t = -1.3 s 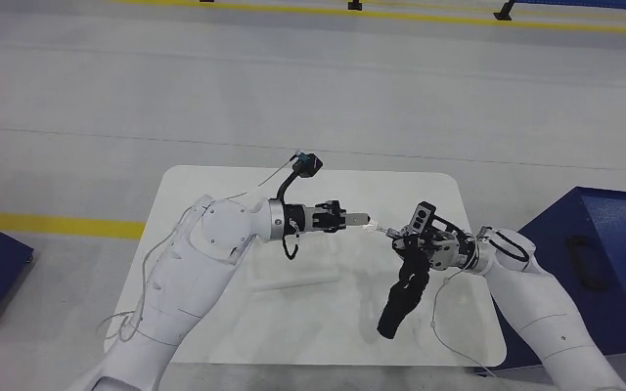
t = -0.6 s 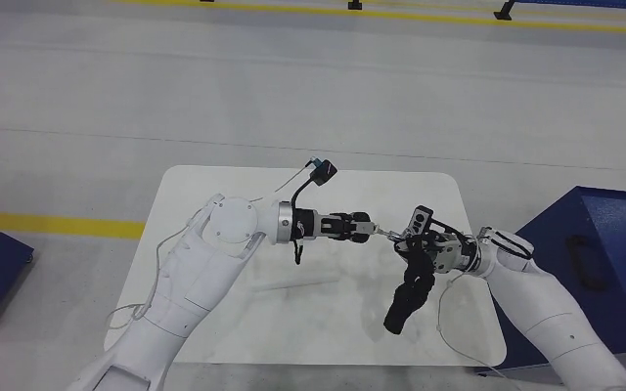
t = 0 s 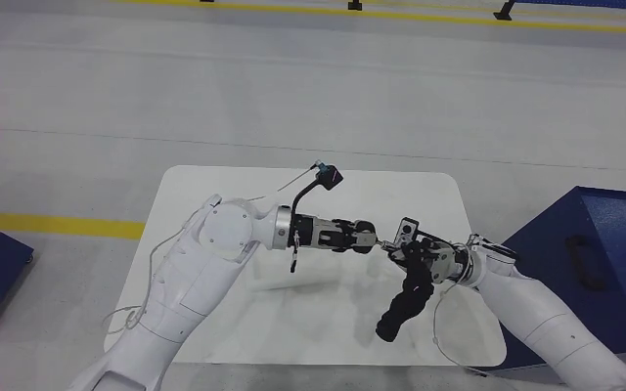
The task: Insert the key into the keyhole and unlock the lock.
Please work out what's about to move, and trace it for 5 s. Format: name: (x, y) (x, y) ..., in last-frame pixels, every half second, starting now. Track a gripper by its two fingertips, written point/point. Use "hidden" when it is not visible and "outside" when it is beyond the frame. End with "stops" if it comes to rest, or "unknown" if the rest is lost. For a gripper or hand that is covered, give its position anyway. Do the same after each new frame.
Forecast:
silver key: (372, 240) (372, 240) (374, 228) (379, 209) (381, 195) (377, 205) (377, 206) (376, 205) (376, 217) (371, 247) (366, 278)
black sleeved chain lock: (407, 289) (407, 288) (403, 274) (398, 252) (390, 243) (384, 266) (385, 258) (378, 267) (370, 292) (370, 302) (370, 313)
robot's left gripper: (379, 239)/(379, 239) (379, 239)/(379, 239) (359, 219)/(367, 227) (344, 209)/(364, 230) (355, 227)/(391, 255) (375, 238)/(399, 256) (387, 242)/(393, 247) (396, 250)/(396, 250) (386, 230)/(388, 231) (367, 218)/(395, 248) (366, 218)/(395, 249)
robot's right gripper: (392, 256)/(392, 257) (392, 256)/(392, 257) (403, 240)/(402, 241) (393, 232)/(393, 233) (385, 222)/(384, 222) (382, 231)/(381, 231) (383, 229)/(383, 229) (377, 232)/(377, 232) (381, 235)/(381, 236) (379, 297)/(380, 297) (383, 263)/(399, 284)

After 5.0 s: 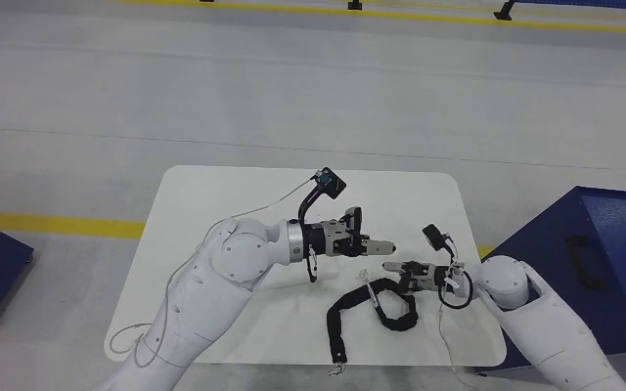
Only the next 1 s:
robot's right gripper: (383, 263)/(399, 284) (424, 214)/(415, 238) (423, 214)/(415, 238)

